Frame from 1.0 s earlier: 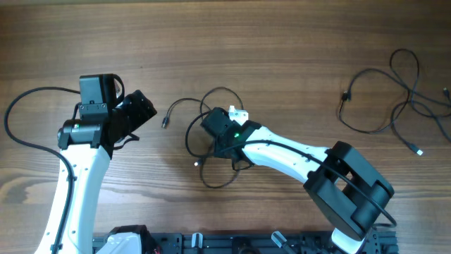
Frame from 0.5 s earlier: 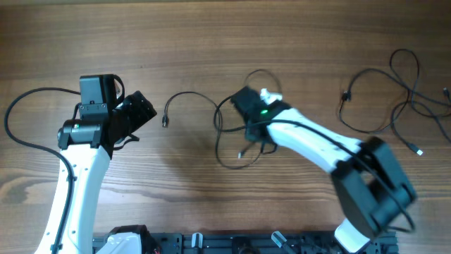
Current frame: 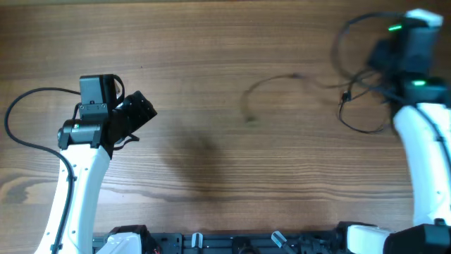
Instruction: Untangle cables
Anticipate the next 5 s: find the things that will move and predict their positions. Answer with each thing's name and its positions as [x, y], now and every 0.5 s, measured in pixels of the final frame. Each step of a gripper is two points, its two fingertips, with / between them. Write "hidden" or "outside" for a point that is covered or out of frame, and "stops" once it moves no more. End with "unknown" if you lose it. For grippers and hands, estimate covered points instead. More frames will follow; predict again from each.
black USB cable: [334, 89] [370, 91] [391, 92] stops
robot's left gripper: [129, 122]/[151, 105] [129, 122]/[151, 105] [130, 108]/[154, 91] [150, 134]/[183, 124] [140, 155]/[175, 146] [122, 162]/[159, 154] [121, 169]/[158, 161] stops
robot's right gripper: [405, 44]/[405, 45] outside [365, 58]/[391, 67] [300, 96]/[334, 92] [308, 110]/[344, 111] [327, 121]/[368, 119] [325, 121]/[366, 119] [334, 134]/[377, 132] [343, 125]/[393, 120] [335, 124]/[381, 119] [320, 132]/[360, 126]

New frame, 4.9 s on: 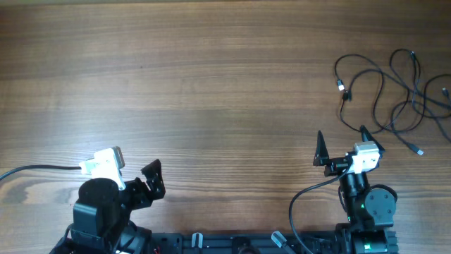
robot's left gripper: [121, 170]/[158, 161] [121, 170]/[159, 161] [121, 170]/[159, 161] [121, 170]/[158, 161] [121, 170]/[158, 161] [121, 170]/[158, 162] [100, 153]/[134, 140] [107, 133]/[145, 130] [110, 134]/[148, 133] stops

